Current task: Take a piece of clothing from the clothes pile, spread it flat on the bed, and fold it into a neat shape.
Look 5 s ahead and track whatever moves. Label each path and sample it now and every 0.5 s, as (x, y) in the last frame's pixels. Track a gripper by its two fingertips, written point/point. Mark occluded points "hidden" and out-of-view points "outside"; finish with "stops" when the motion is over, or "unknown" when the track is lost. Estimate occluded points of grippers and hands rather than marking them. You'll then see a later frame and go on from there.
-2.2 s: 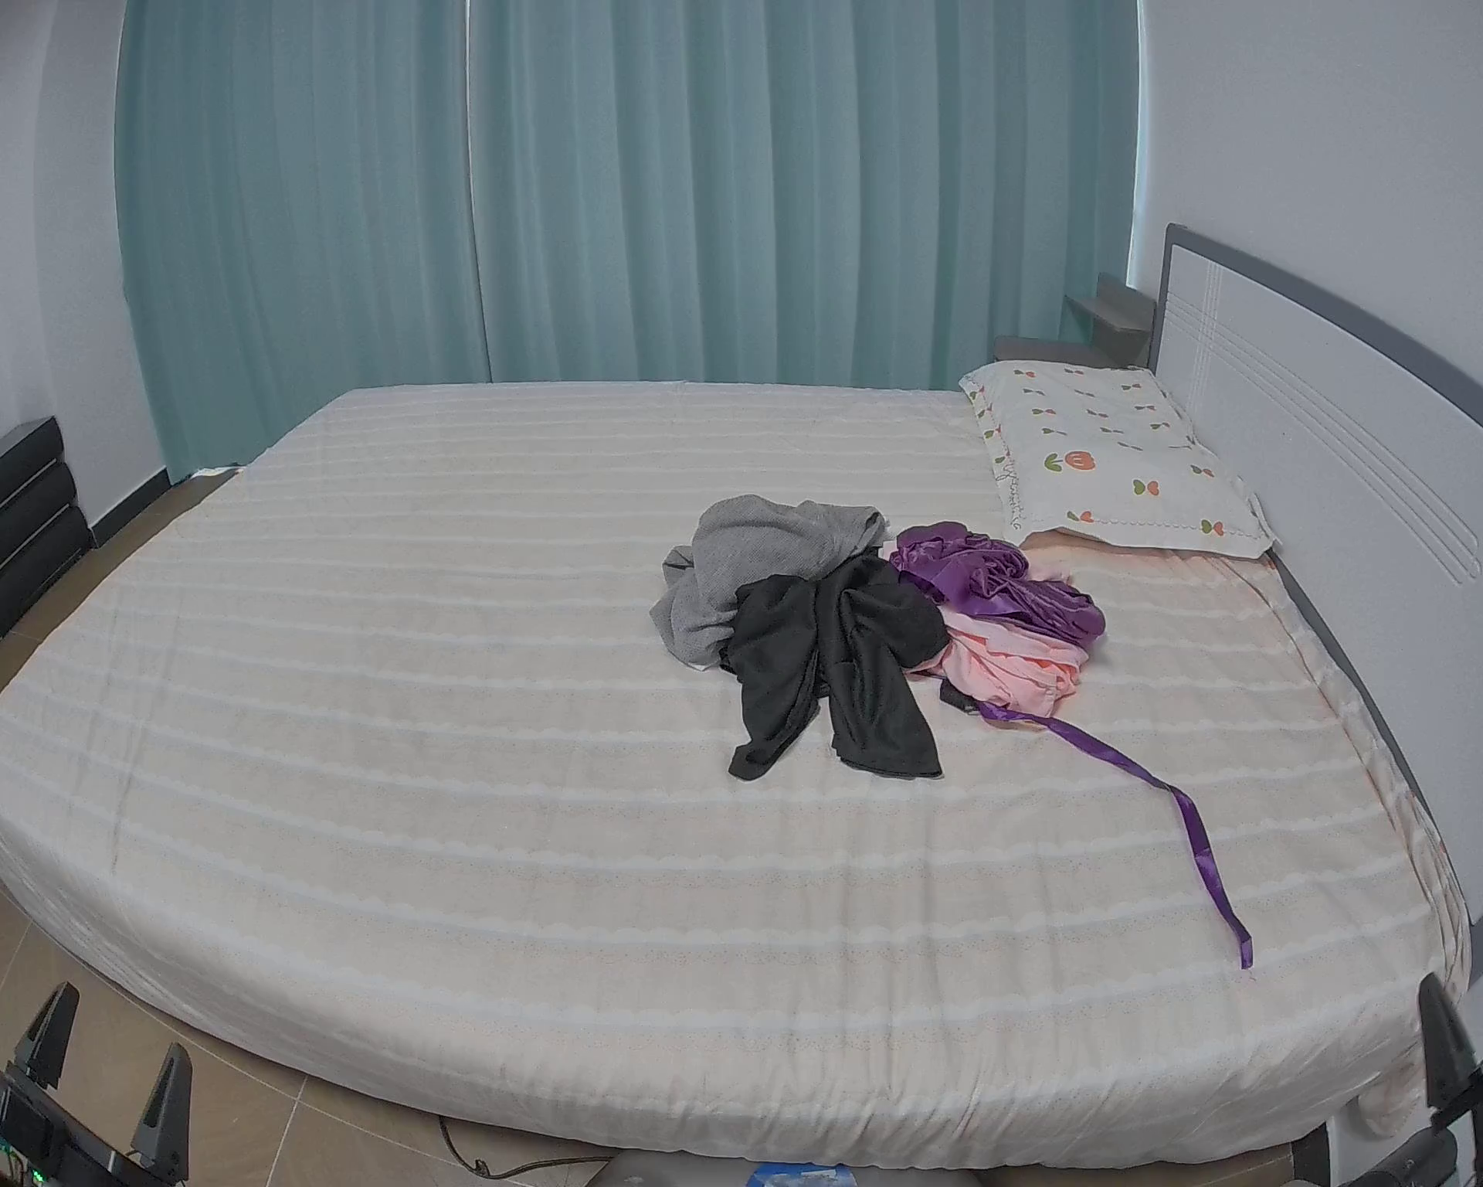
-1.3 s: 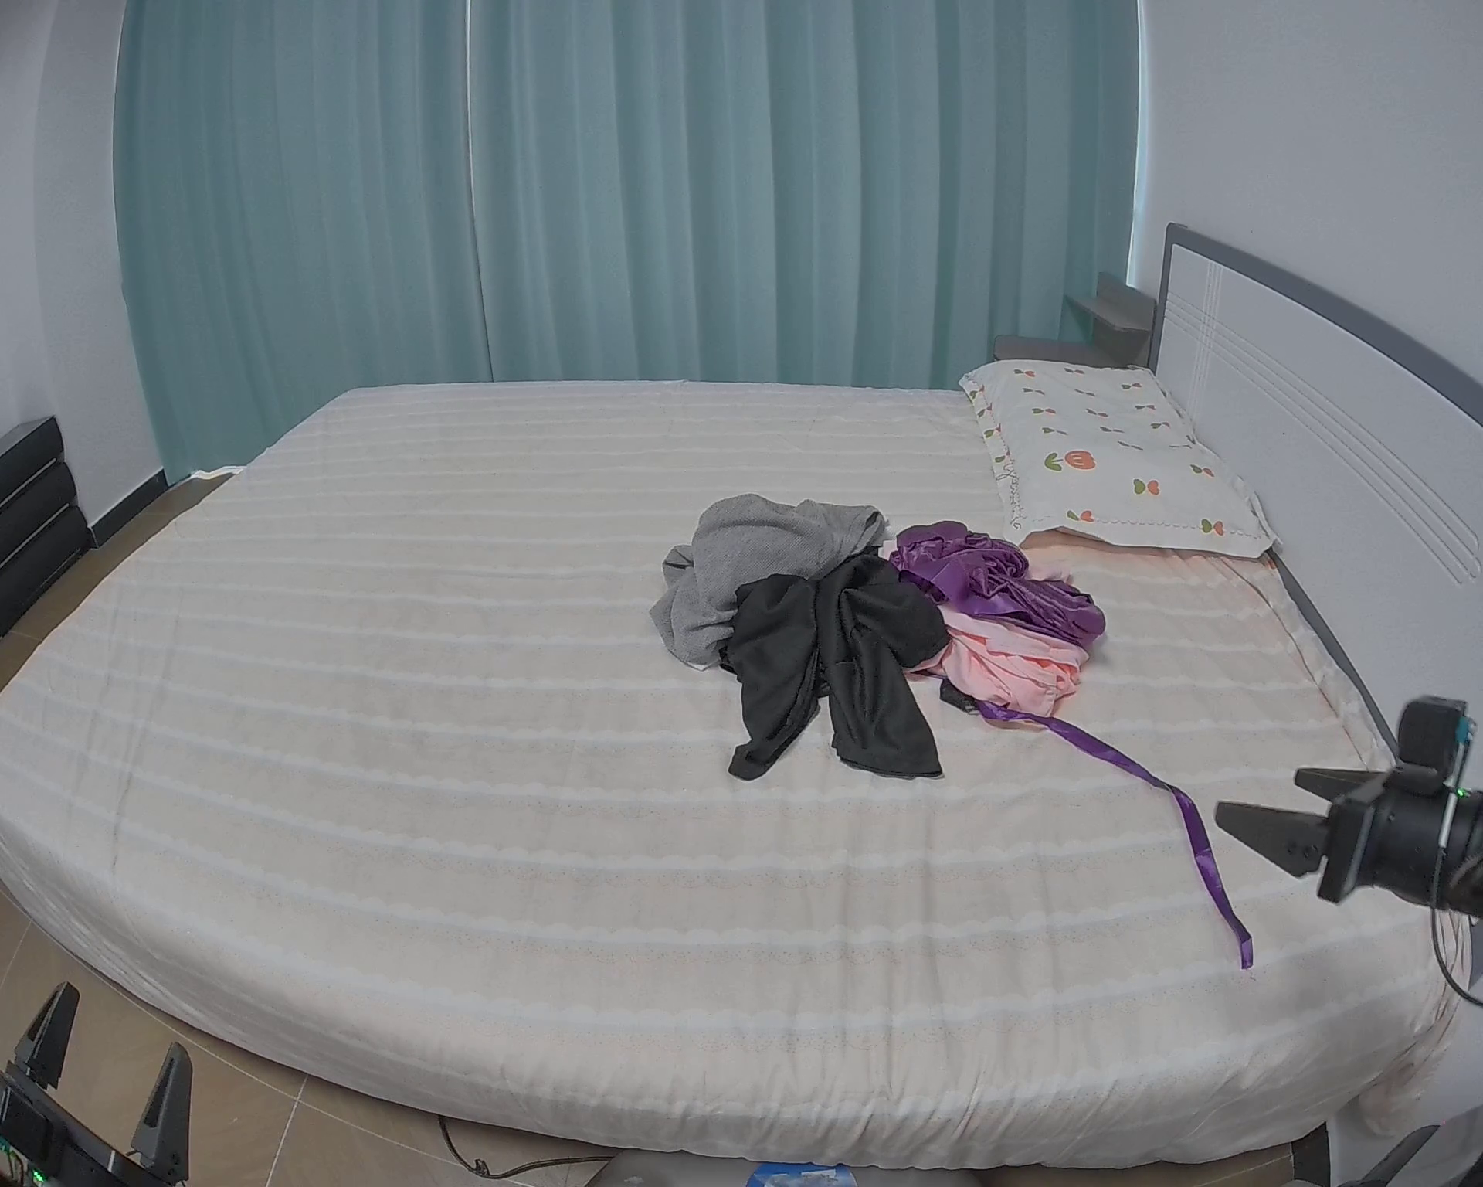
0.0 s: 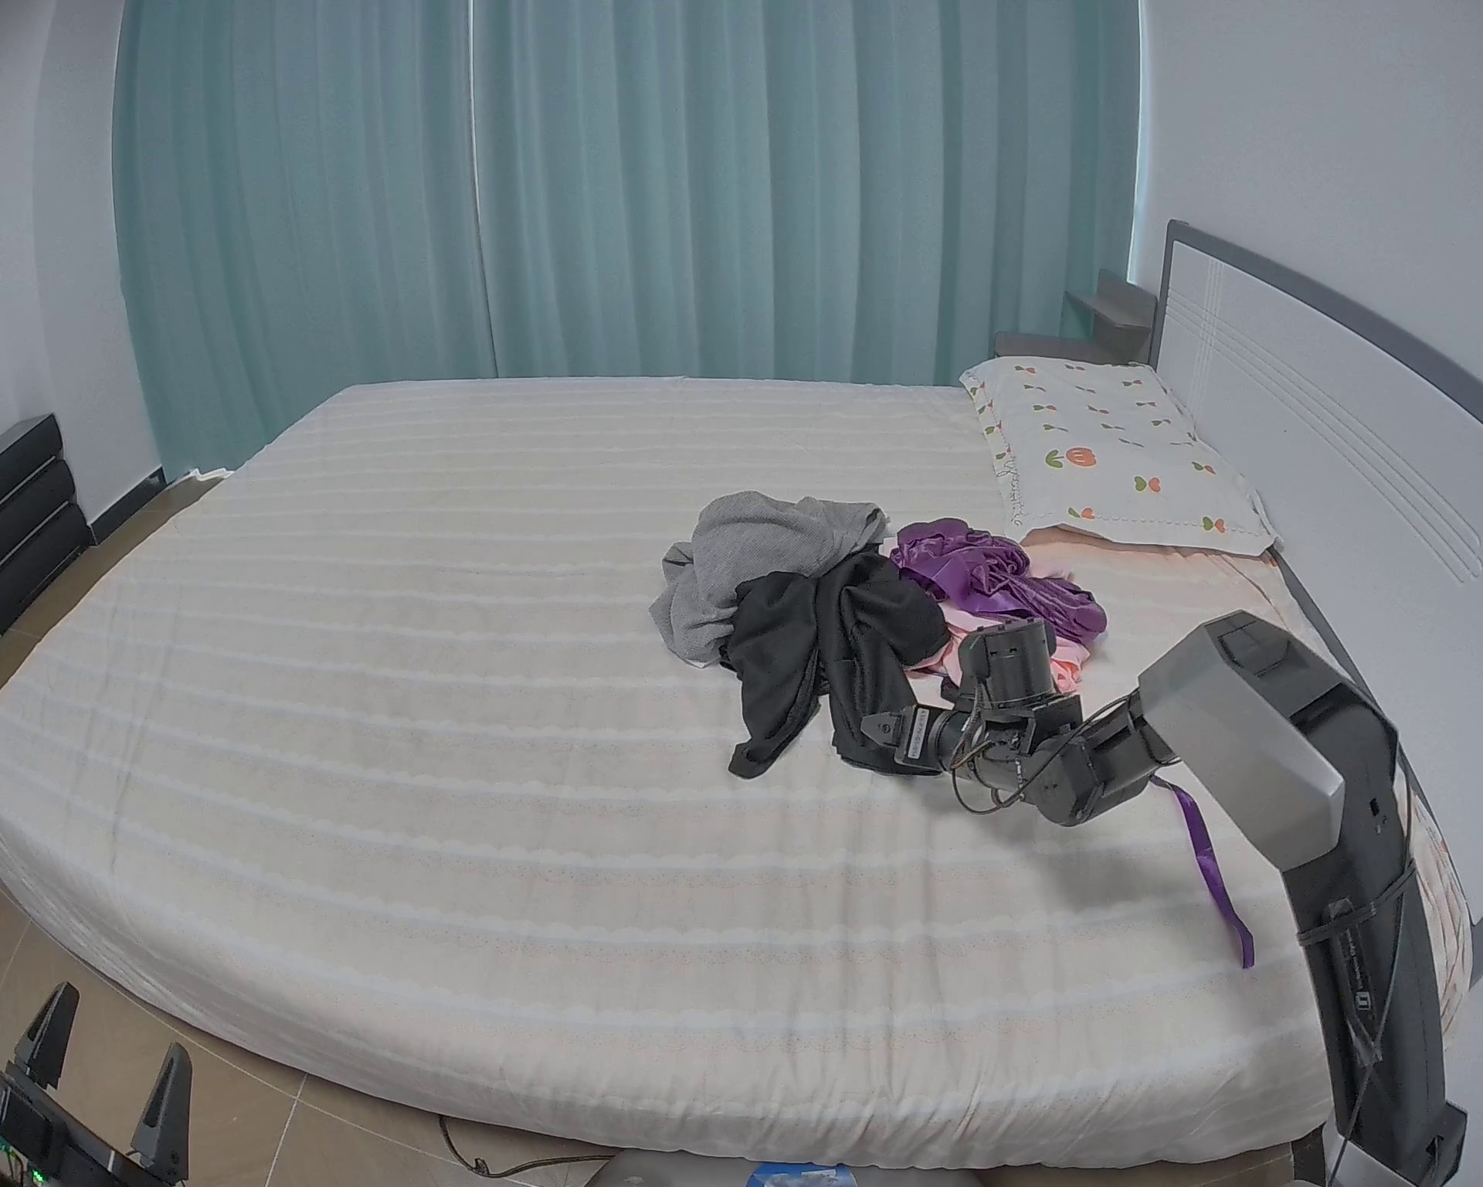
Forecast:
black T-shirt: (837, 658) (837, 658) (834, 654) (874, 657) (914, 661) (947, 679) (958, 702) (956, 691) (956, 677) (960, 668) (966, 657)
robot's left gripper: (76, 989)/(181, 1048) (76, 989)/(181, 1048) (76, 989)/(181, 1048) (76, 989)/(181, 1049) (76, 989)/(181, 1048) (79, 989)/(185, 1051) (35, 959)/(118, 999) (109, 922)/(205, 997) (306, 913)/(411, 961) (532, 924)/(645, 965) (687, 876)/(800, 904)
robot's right gripper: (871, 725)/(954, 741) (850, 739)/(924, 753) (878, 738)/(885, 739) (918, 782)/(924, 784) (1016, 645)/(1022, 648) (1107, 493)/(1109, 498) (1100, 497)/(1101, 501) (1094, 468)/(1095, 473) (1085, 444)/(1087, 450) (1096, 427)/(1097, 433) (1099, 409)/(1101, 415)

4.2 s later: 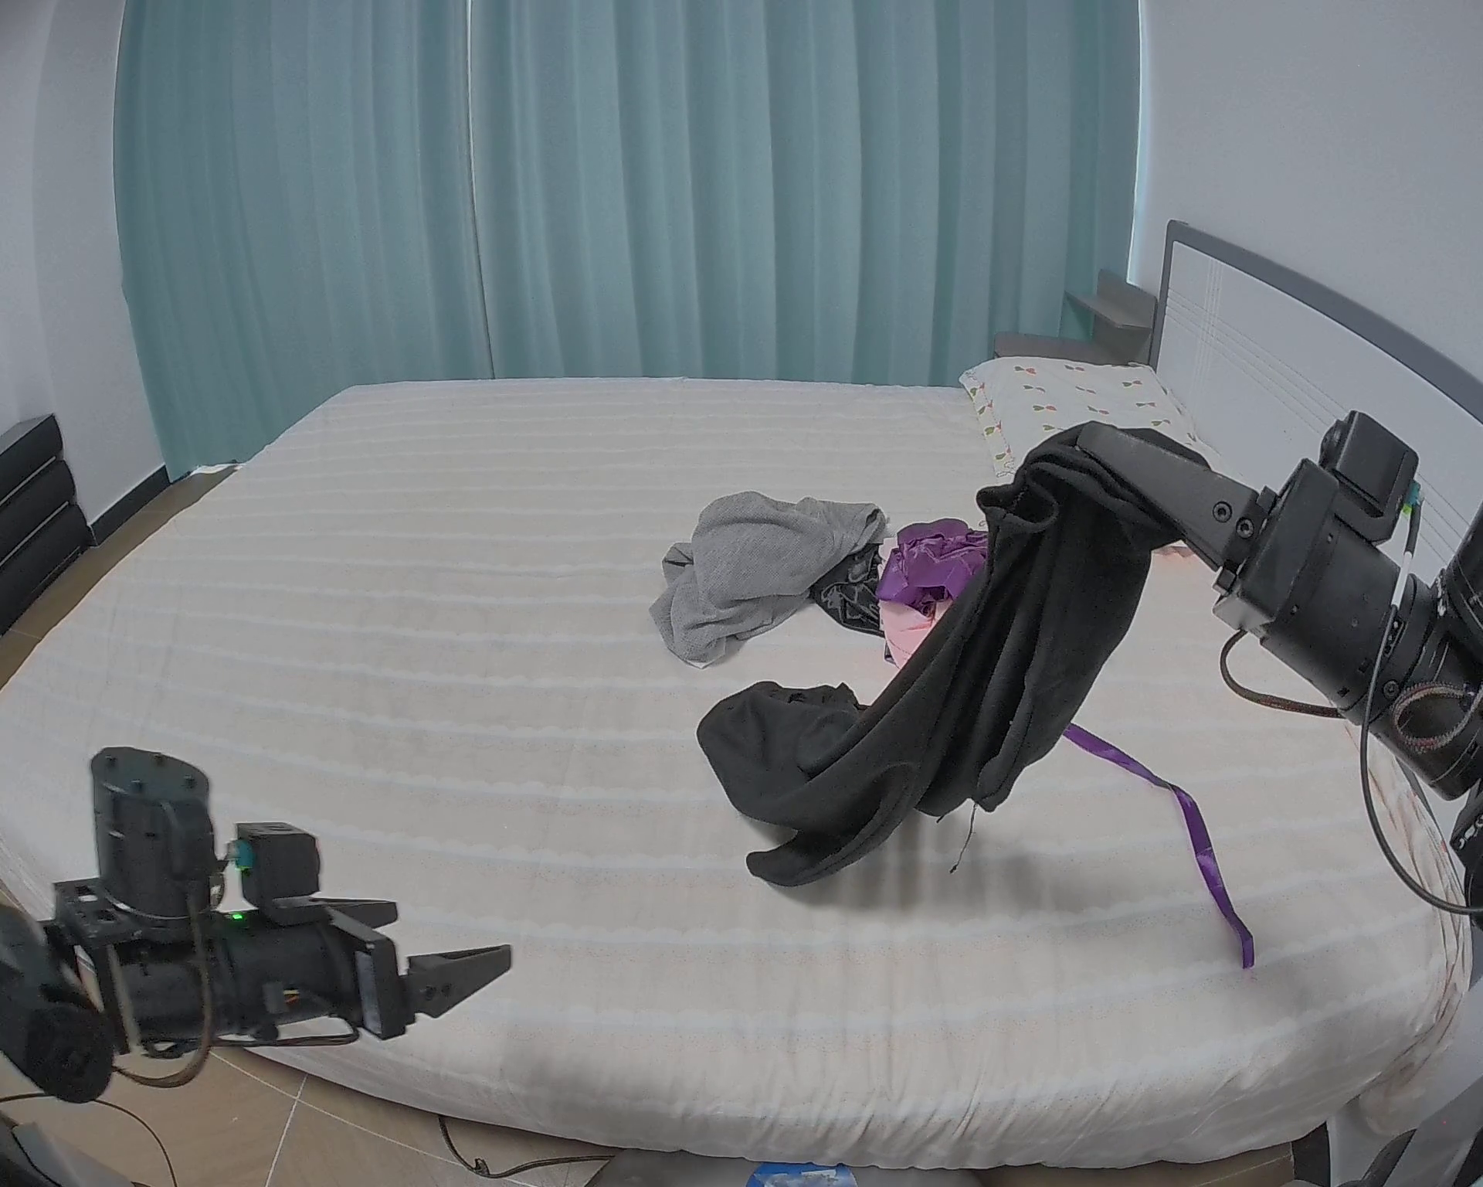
black T-shirt: (957, 675) (963, 664) (969, 653) (975, 645) (987, 650) (953, 663) (905, 724) (880, 813) (864, 822) (855, 799) (867, 796)
robot's left gripper: (394, 912)/(506, 956) (616, 908)/(729, 944) (709, 878)/(818, 905) (759, 842)/(846, 855) (743, 832)/(750, 832) (616, 568)/(624, 565) (629, 631)/(636, 627) (651, 767)/(658, 764) (634, 820)/(641, 817) (622, 813)/(629, 810) (611, 796)/(618, 793)
robot's right gripper: (1089, 439)/(1091, 444) (1095, 422)/(1097, 428) (1103, 391)/(1105, 397) (1105, 388)/(1107, 394) (1125, 398)/(1128, 404) (1155, 273)/(1158, 279) (1059, 523)/(1063, 527) (1017, 708)/(1022, 710) (1013, 745)/(1018, 749) (1016, 737)/(1020, 741) (1018, 721)/(1023, 725)

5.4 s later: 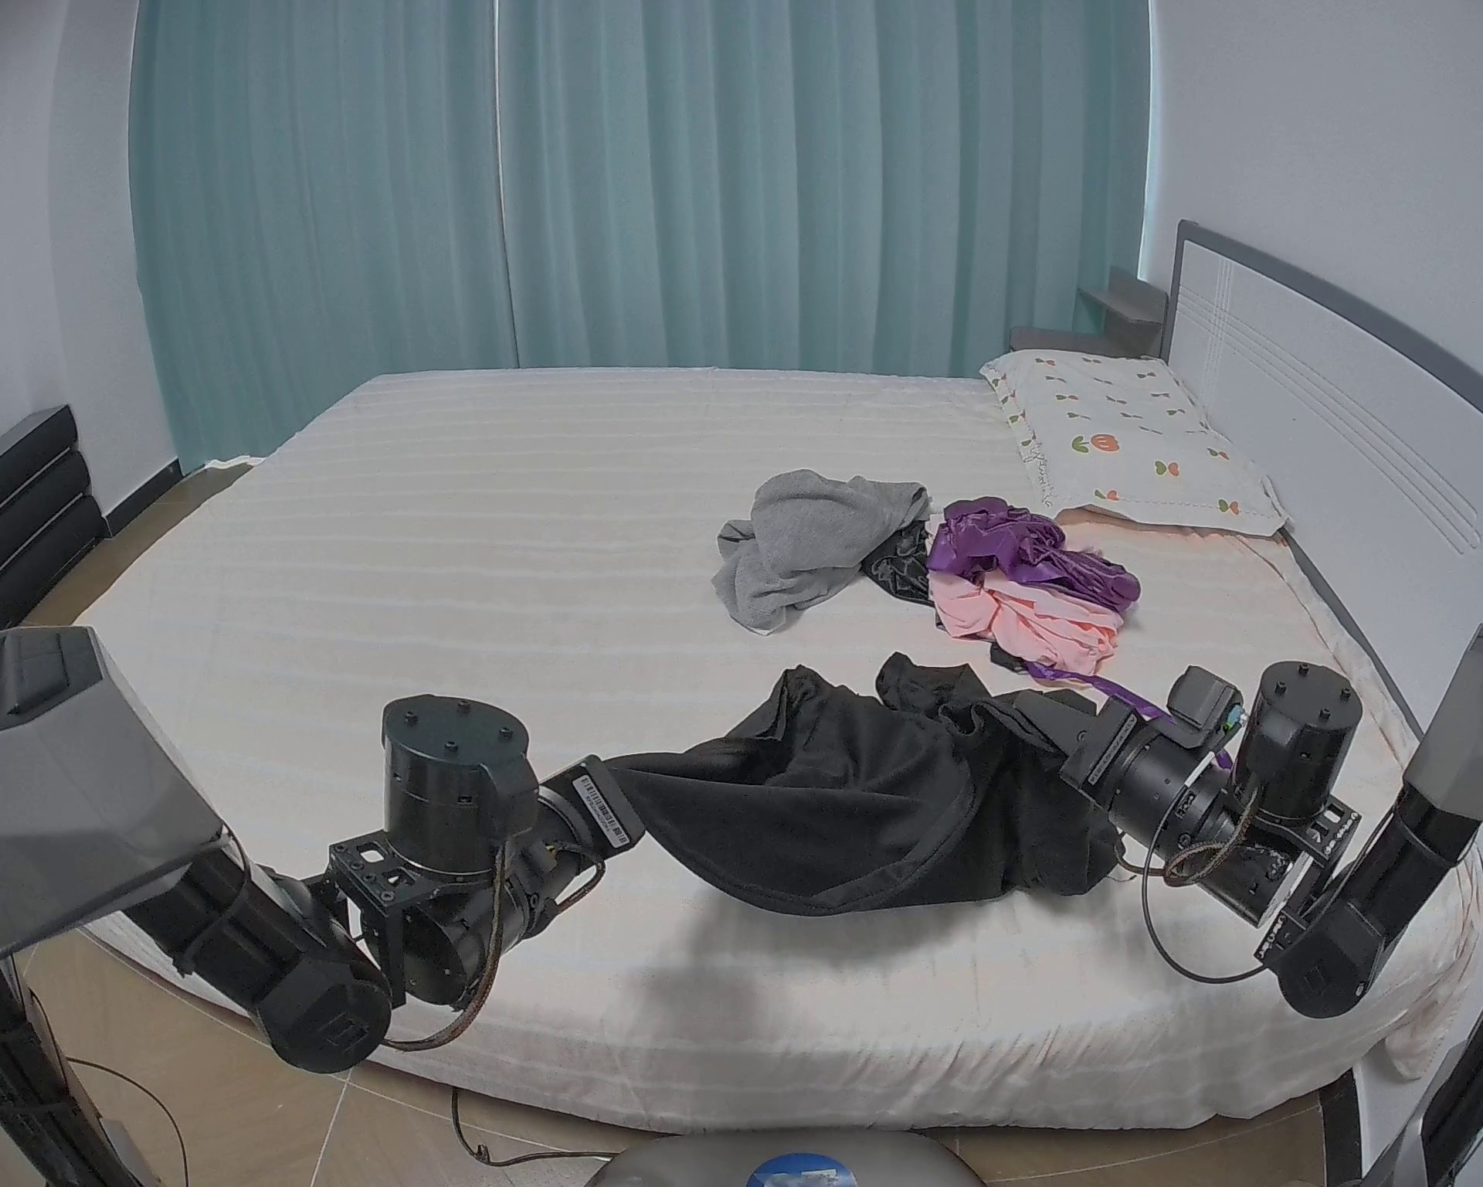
black T-shirt: (876, 793) (893, 793) (906, 785) (906, 775) (902, 790) (901, 806) (918, 784) (906, 692) (860, 669) (843, 734) (833, 826)
robot's left gripper: (598, 782)/(605, 778) (590, 798)/(597, 795) (575, 785)/(582, 781) (562, 760)/(568, 755) (556, 760)/(562, 755) (554, 763)/(560, 759) (521, 749)/(528, 745) (425, 639)/(432, 634) (421, 471)/(428, 465) (499, 487)/(505, 482) (567, 590)/(573, 586)
robot's right gripper: (1024, 703)/(1028, 707) (1025, 705)/(1030, 710) (1025, 666)/(1030, 670) (1030, 630)/(1036, 634) (1045, 656)/(1051, 660) (1073, 691)/(1078, 694) (1153, 667)/(1157, 671) (1337, 431)/(1337, 438) (1300, 275)/(1302, 282) (1143, 331)/(1147, 336) (1058, 483)/(1062, 487)

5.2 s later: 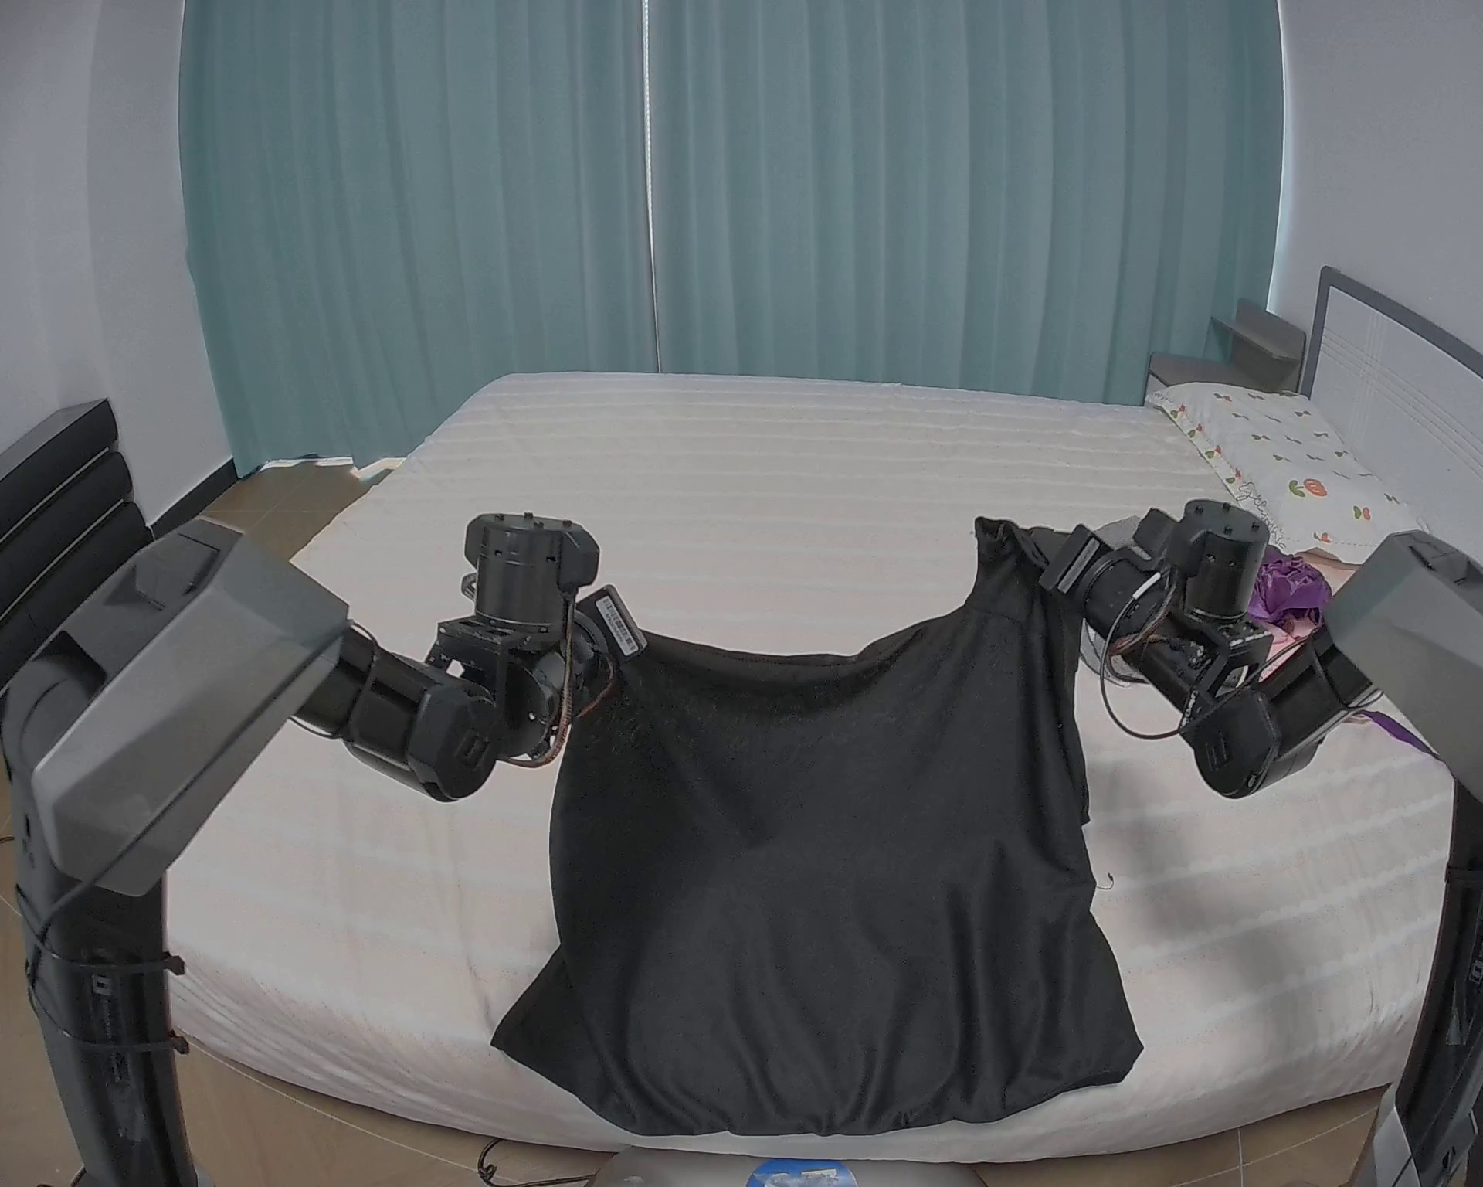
black T-shirt: (825, 867) (820, 899) (818, 911) stops
robot's left gripper: (588, 633)/(594, 630) (571, 719)/(632, 683) (499, 713)/(569, 645) (498, 781)/(558, 704) (503, 812)/(561, 733) (508, 811)/(565, 732) (508, 812)/(565, 734) (508, 814)/(566, 736) (507, 810)/(565, 732) (508, 768)/(565, 692) (528, 743)/(590, 680)
robot's right gripper: (1039, 542)/(1044, 546) (985, 638)/(1041, 671) (1031, 633)/(1091, 679) (988, 683)/(1053, 728) (982, 723)/(1048, 765) (978, 730)/(1046, 767) (1003, 699)/(1069, 738) (1022, 738)/(1034, 743) (1075, 709)/(1079, 711) (1049, 684)/(1107, 730) (1045, 684)/(1103, 734)

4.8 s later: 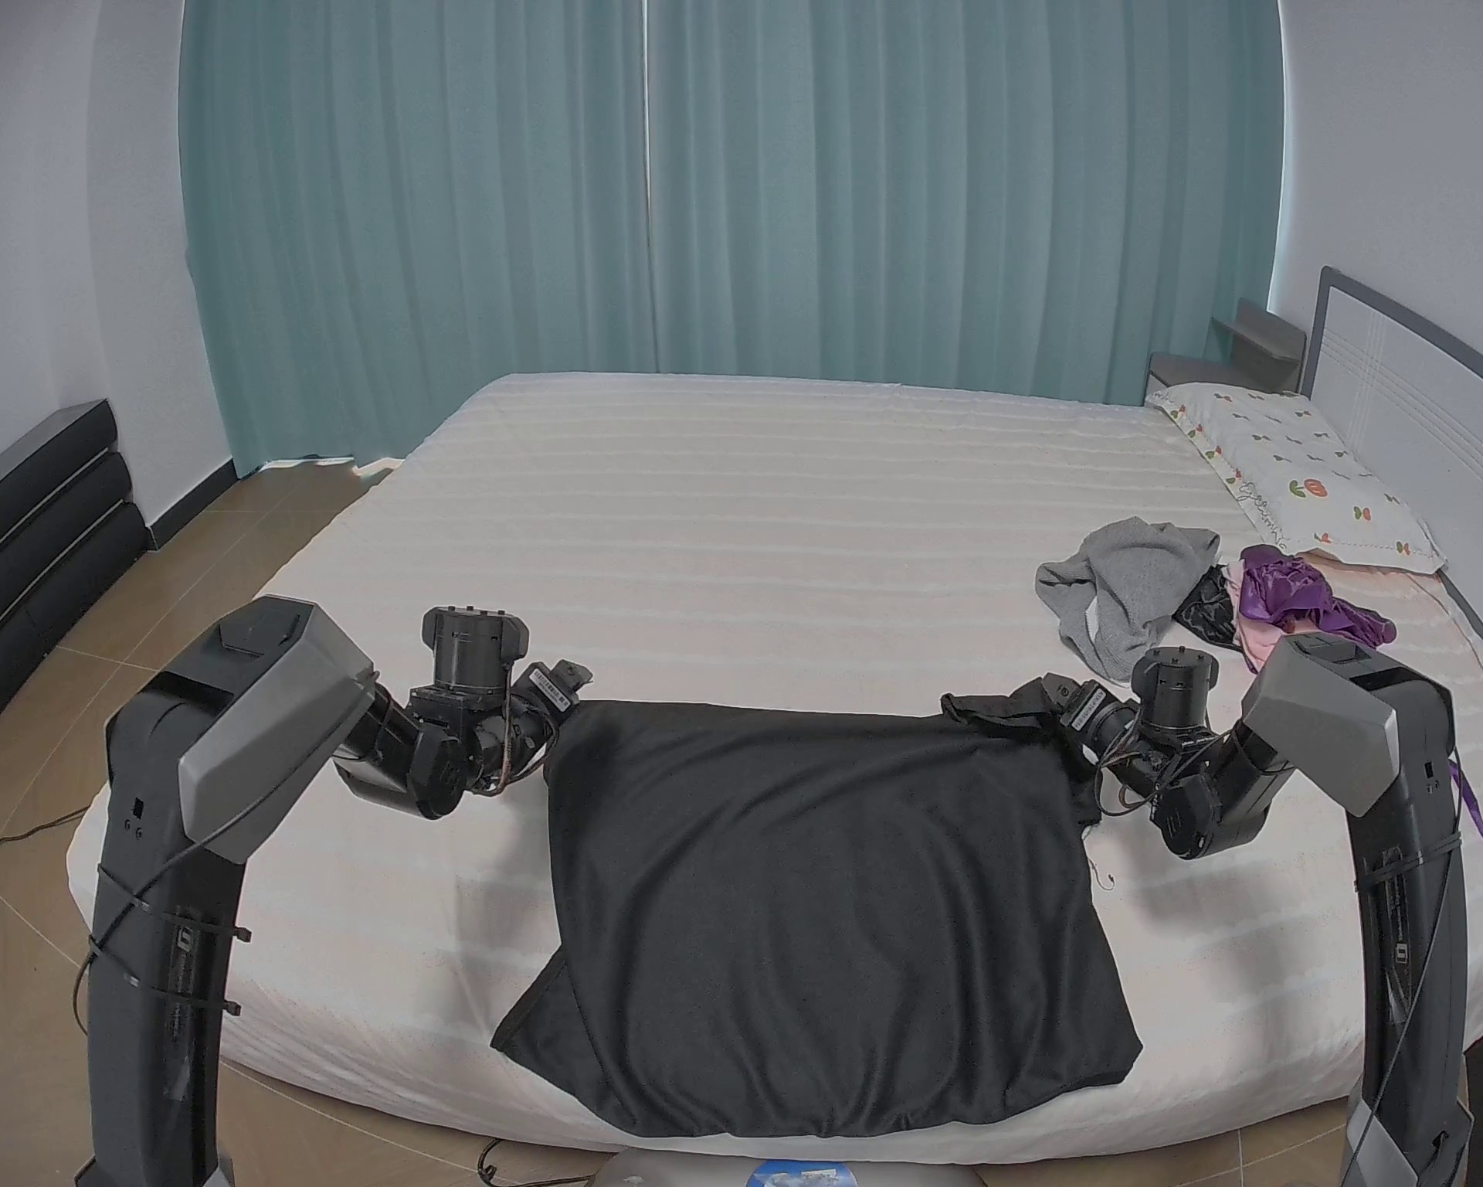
robot's left gripper: (522, 747)/(582, 679) (537, 747)/(597, 687) (546, 686)/(550, 683) (541, 662)/(545, 658) (532, 670)/(536, 667) (527, 671)/(531, 667) (527, 668)/(531, 664) (519, 632)/(523, 628) (496, 655)/(551, 600) (465, 665)/(527, 601) (458, 749)/(522, 675)
robot's right gripper: (1049, 683)/(1107, 731) (1038, 687)/(1096, 736) (1032, 685)/(1090, 734) (1022, 688)/(1085, 729) (1000, 662)/(1062, 708) (985, 676)/(1042, 732) (1006, 687)/(1010, 690) (1047, 579)/(1050, 582) (1013, 587)/(1062, 641) (1038, 634)/(1089, 693) (1062, 674)/(1115, 744)

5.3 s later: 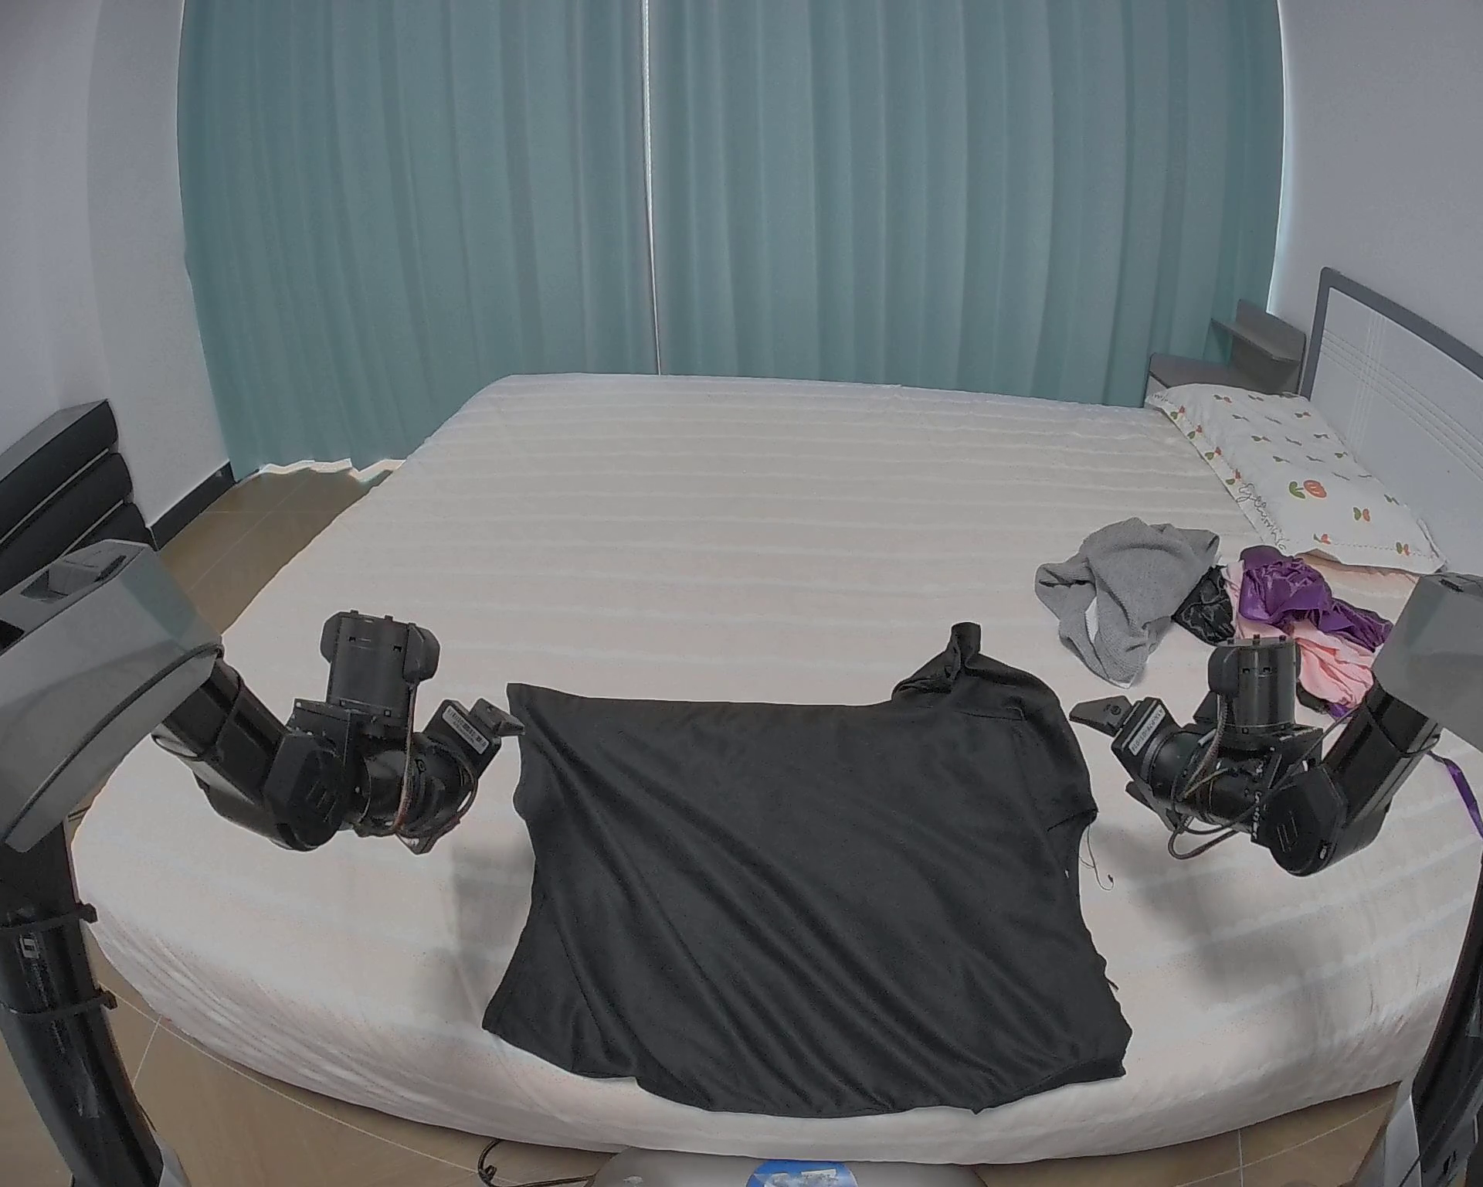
black T-shirt: (811, 886) (810, 858) (809, 831) (809, 825) (809, 825) (803, 825) (787, 824) (765, 821) stops
robot's left gripper: (457, 820)/(519, 734) (486, 878)/(543, 787) (486, 921)/(551, 840) (494, 946)/(567, 873) (515, 930)/(542, 906) (485, 937)/(490, 934) (399, 947)/(403, 944) (324, 917)/(328, 914) (310, 915)/(314, 912) (314, 920)/(318, 916) (321, 924)/(325, 921)
robot's right gripper: (1076, 718)/(1129, 788) (1061, 768)/(1113, 835) (1053, 792)/(1107, 857) (1051, 797)/(1105, 862) (1051, 798)/(1105, 862) (1056, 797)/(1110, 861) (1053, 820)/(1112, 877) (1047, 836)/(1107, 892) (1003, 879)/(1070, 928) (1047, 901)/(1051, 903) (1102, 878)/(1106, 881)

